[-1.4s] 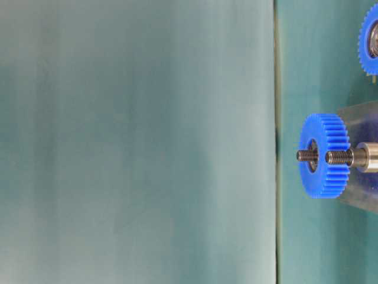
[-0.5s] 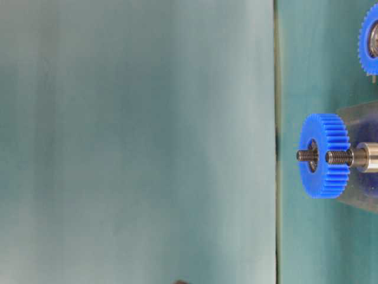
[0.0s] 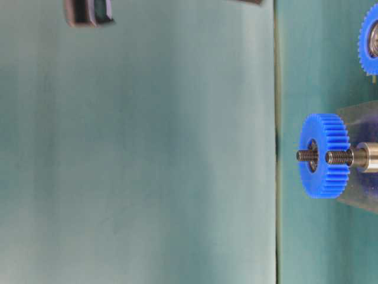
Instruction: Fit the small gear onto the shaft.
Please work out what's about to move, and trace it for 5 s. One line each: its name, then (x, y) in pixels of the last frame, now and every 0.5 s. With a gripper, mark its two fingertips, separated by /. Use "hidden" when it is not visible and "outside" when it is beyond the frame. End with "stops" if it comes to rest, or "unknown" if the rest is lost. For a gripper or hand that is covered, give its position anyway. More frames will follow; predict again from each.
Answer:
small blue gear: (376, 40) (376, 40) (376, 40) (373, 41) (357, 50) (324, 88) (297, 143) (320, 152) (334, 156) (342, 157) (343, 157)
robot's right gripper: outside (321, 32)/(304, 27) (365, 43)/(339, 36) outside/(357, 35) (377, 42)/(365, 39) (299, 90)/(293, 84) (293, 156)/(287, 146) (312, 158)/(304, 148) (319, 160)/(311, 150) (326, 160)/(311, 142) (285, 180)/(283, 174)

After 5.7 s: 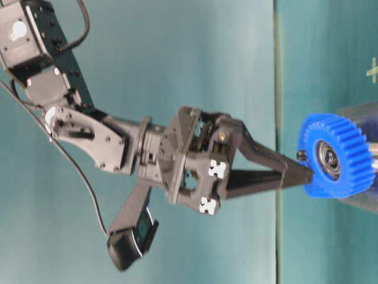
small blue gear: (340, 157) (346, 157) stops
robot's right gripper: (308, 172)/(308, 172) (314, 103)/(314, 103) (304, 175)/(304, 175) (317, 141)/(317, 141) (290, 149)/(290, 149) (317, 174)/(317, 174) (329, 106)/(329, 106) (257, 100)/(257, 100) (267, 84)/(267, 84) (256, 92)/(256, 92) (258, 97)/(258, 97)

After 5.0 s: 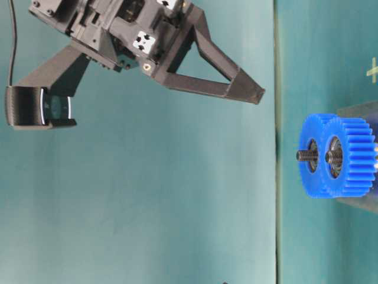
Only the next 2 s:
robot's right gripper: (258, 97)/(258, 97) (268, 91)/(268, 91) (271, 89)/(271, 89) stops

